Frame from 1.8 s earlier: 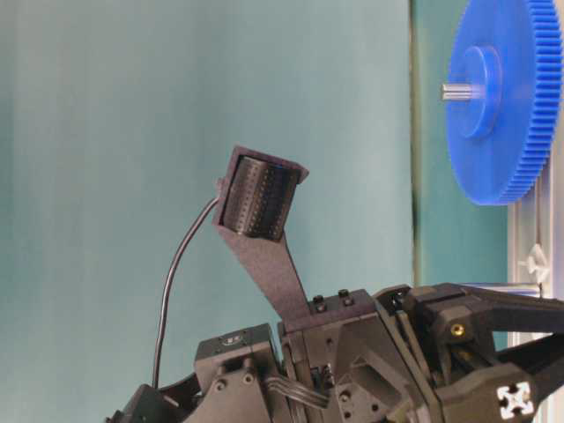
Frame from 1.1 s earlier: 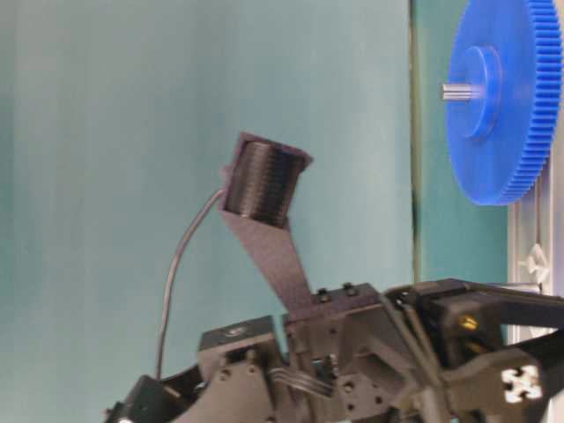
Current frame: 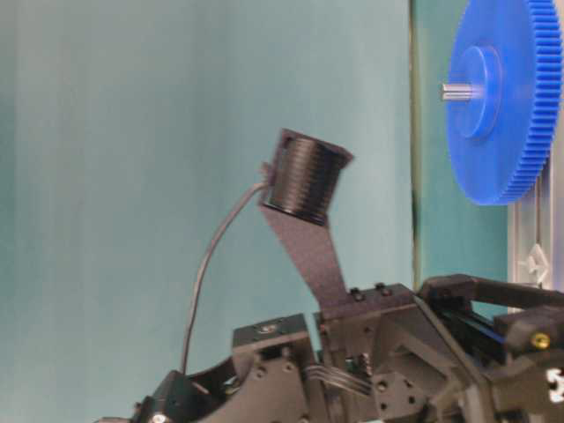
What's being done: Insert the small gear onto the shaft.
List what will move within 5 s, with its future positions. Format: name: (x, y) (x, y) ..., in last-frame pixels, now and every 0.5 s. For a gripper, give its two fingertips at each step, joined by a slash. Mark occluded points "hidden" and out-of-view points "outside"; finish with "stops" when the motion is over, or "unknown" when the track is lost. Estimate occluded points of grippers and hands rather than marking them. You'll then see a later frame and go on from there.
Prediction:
small blue gear: hidden hidden hidden hidden hidden hidden (562, 330) (509, 319) (400, 295) (389, 291) (393, 299)
black robot gripper: outside outside outside outside outside outside outside (506, 339)/(480, 313) (387, 307)/(373, 287) (380, 301)/(366, 283) (385, 306)/(372, 291)

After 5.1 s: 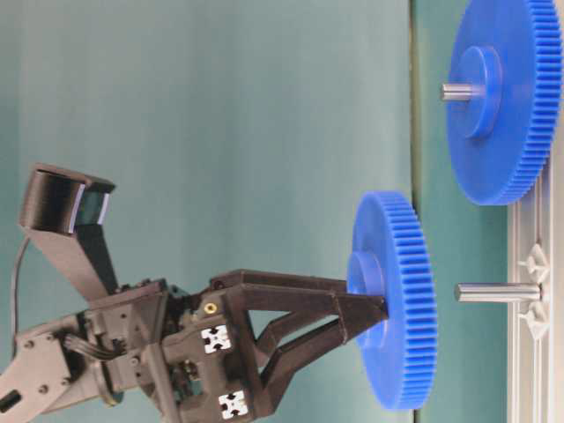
small blue gear: (394, 300) (412, 294) (437, 298) (453, 297) (470, 295) (473, 295) (473, 295) (473, 295) (478, 295) (499, 294) (499, 294)
black robot gripper: (386, 308)/(374, 293) (406, 300)/(392, 288) (432, 302)/(418, 292) (449, 299)/(434, 290) (467, 298)/(452, 289) (470, 299)/(455, 290) (470, 299)/(455, 290) (470, 299)/(455, 290) (463, 298)/(448, 290) (429, 294)/(420, 290) (421, 295)/(411, 291)

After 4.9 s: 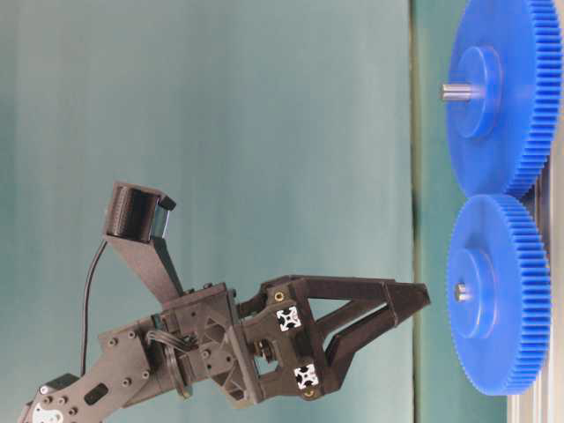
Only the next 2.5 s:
black robot gripper: (429, 295)/(420, 292) (385, 294)/(372, 290) (341, 294)/(323, 288) (324, 294)/(308, 289) (316, 294)/(303, 289) (308, 294)/(297, 290)

